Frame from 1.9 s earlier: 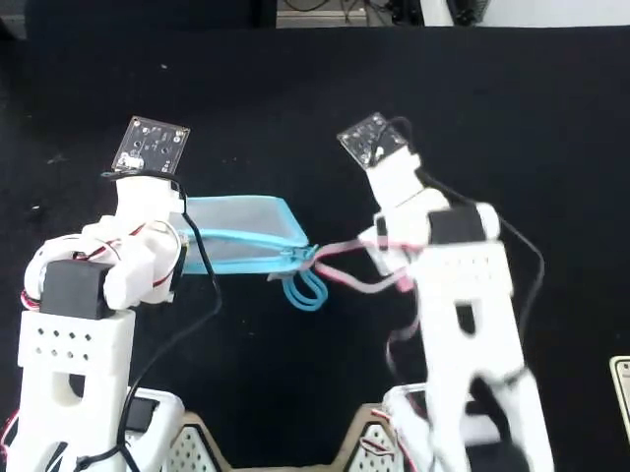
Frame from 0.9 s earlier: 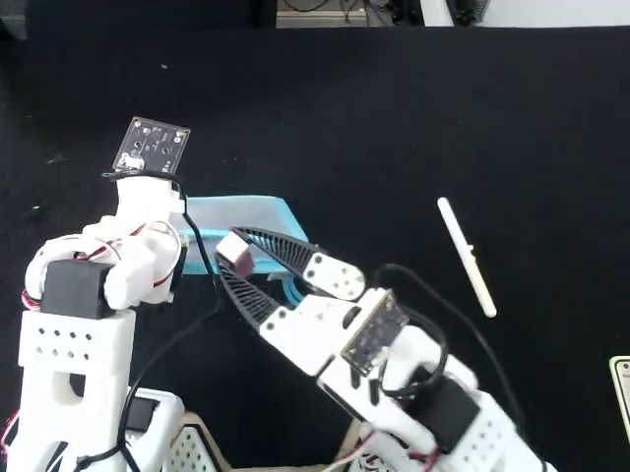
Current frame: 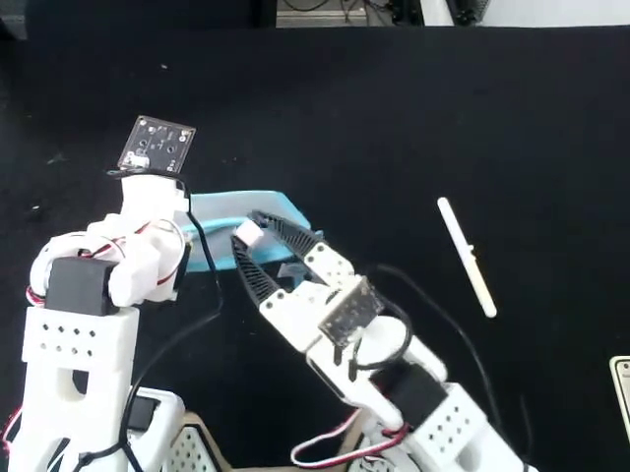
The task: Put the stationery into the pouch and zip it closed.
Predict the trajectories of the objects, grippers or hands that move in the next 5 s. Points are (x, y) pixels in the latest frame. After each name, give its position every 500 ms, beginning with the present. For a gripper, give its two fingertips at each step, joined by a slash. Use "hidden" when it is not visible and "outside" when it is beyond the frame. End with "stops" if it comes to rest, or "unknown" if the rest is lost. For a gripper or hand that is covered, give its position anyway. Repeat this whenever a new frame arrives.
white pen: (467, 257) (467, 257) (467, 257) hidden hidden hidden hidden (400, 279) hidden hidden (361, 282)
right gripper: (233, 237)/(252, 213) (307, 214)/(328, 197) (366, 203)/(389, 191) (402, 209)/(425, 200) (438, 214)/(462, 209) (443, 213)/(460, 207) (429, 220)/(442, 214) (371, 252)/(384, 245) (357, 270)/(370, 261) (358, 272)/(371, 263) (335, 265)/(350, 252)

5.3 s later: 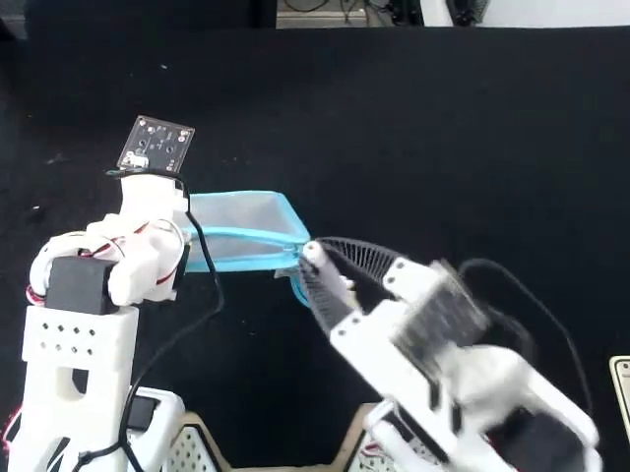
white pen: (331, 275) (268, 253) (244, 266) (252, 244) (238, 238) (234, 238) (246, 240) (241, 241) (228, 243) (222, 244) (222, 247)
right gripper: (300, 257)/(318, 239) (246, 257)/(262, 231) (214, 258)/(228, 236) (227, 235)/(243, 213) (217, 234)/(232, 214) (235, 251)/(256, 218) (294, 259)/(330, 215) (296, 251)/(333, 214) (240, 271)/(263, 237) (212, 271)/(224, 250) (208, 268)/(220, 248)

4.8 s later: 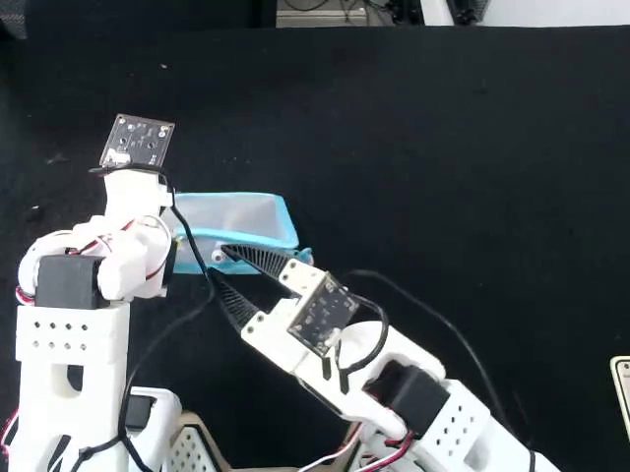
white pen: (222, 245) (224, 248) (237, 241) (240, 247) (239, 246) (225, 246) (219, 246) hidden hidden hidden hidden
right gripper: (209, 267)/(222, 247) (211, 264)/(222, 245) (229, 246)/(241, 234) (242, 257)/(254, 244) (238, 258)/(248, 243) (209, 269)/(217, 254) (201, 266)/(210, 252) (200, 258)/(210, 245) (219, 270)/(233, 245) (267, 289)/(286, 253) (295, 279)/(316, 251)

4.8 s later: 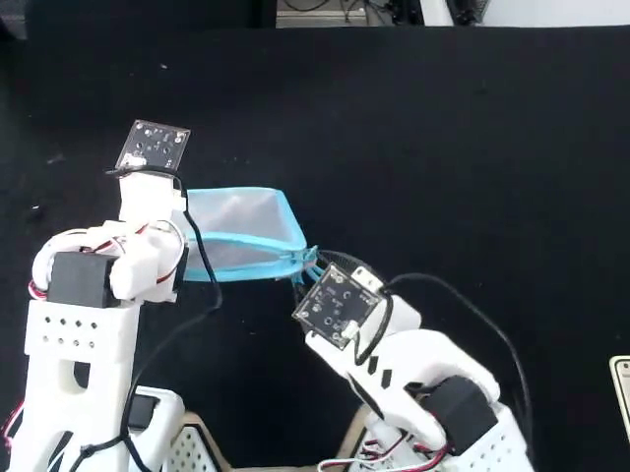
right gripper: (294, 280)/(316, 252) (295, 278)/(316, 251) (296, 275)/(317, 250) (297, 274)/(317, 251) (293, 281)/(313, 259) (288, 282)/(309, 261) (283, 299)/(300, 276) (282, 302)/(306, 272) (280, 299)/(302, 266) (281, 290)/(303, 256) (284, 286)/(305, 253)

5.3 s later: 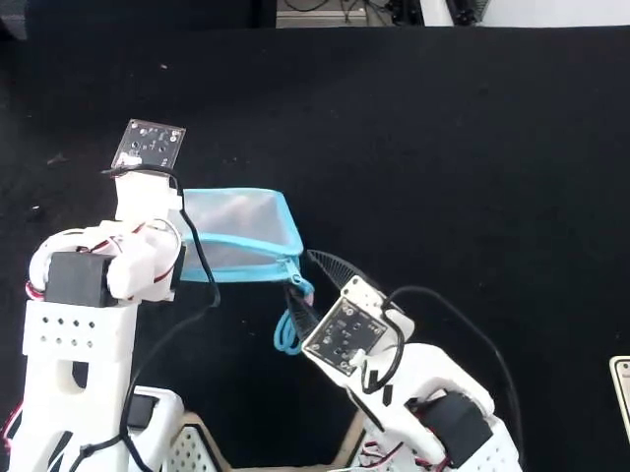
blue mesh zipper pouch: (235, 236) (235, 237) (234, 237) (235, 236) (236, 233) (234, 219) (224, 204) (220, 192) (229, 182) (223, 167) (223, 168)
white pen: hidden hidden hidden hidden hidden hidden (215, 201) (209, 184) (211, 169) (201, 155) (202, 155)
left gripper: (169, 238)/(178, 240) (169, 238)/(178, 240) (169, 238)/(178, 240) (168, 235)/(177, 237) (167, 229)/(176, 231) (164, 205)/(175, 206) (156, 212)/(180, 215) (152, 221)/(191, 227) (164, 176)/(199, 180) (172, 157)/(208, 161) (173, 157)/(210, 161)
right gripper: (285, 283)/(307, 251) (290, 288)/(302, 270) (292, 290)/(301, 280) (301, 277)/(309, 266) (312, 254)/(319, 242) (304, 226)/(311, 215) (291, 202)/(298, 191) (288, 203)/(296, 192) (296, 228)/(305, 217) (292, 251)/(305, 234) (303, 260)/(333, 224)

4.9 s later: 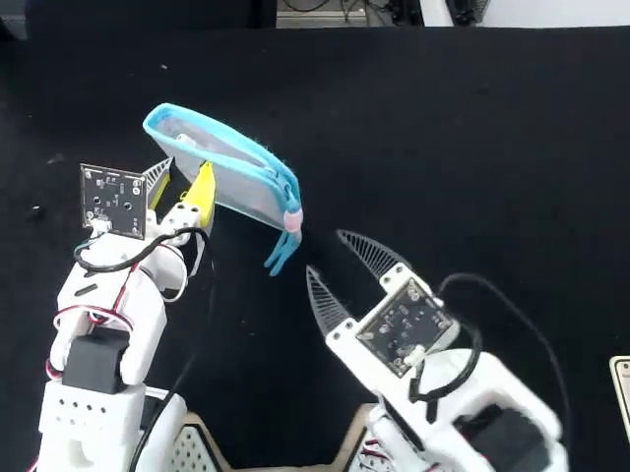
blue mesh zipper pouch: (223, 168) (223, 168) (223, 168) (226, 169) (225, 173) (214, 181) (211, 170) (199, 166) (197, 185) (204, 183) (204, 183)
white pen: (202, 155) (202, 155) (202, 155) (203, 156) (204, 160) (199, 168) (200, 161) (195, 154) (188, 176) (192, 168) (192, 168)
left gripper: (173, 157)/(210, 161) (174, 157)/(210, 162) (175, 157)/(212, 162) (175, 157)/(212, 162) (176, 166)/(212, 171) (179, 189)/(214, 192) (173, 172)/(209, 177) (160, 177)/(195, 181) (175, 214)/(211, 221) (183, 206)/(218, 215) (183, 206)/(218, 215)
right gripper: (308, 265)/(337, 230) (289, 237)/(330, 203) (280, 219)/(329, 191) (287, 212)/(322, 194) (299, 210)/(317, 193) (286, 210)/(298, 196) (263, 217)/(274, 202) (244, 224)/(256, 209) (248, 227)/(260, 212) (265, 231)/(277, 213) (251, 232)/(271, 206)

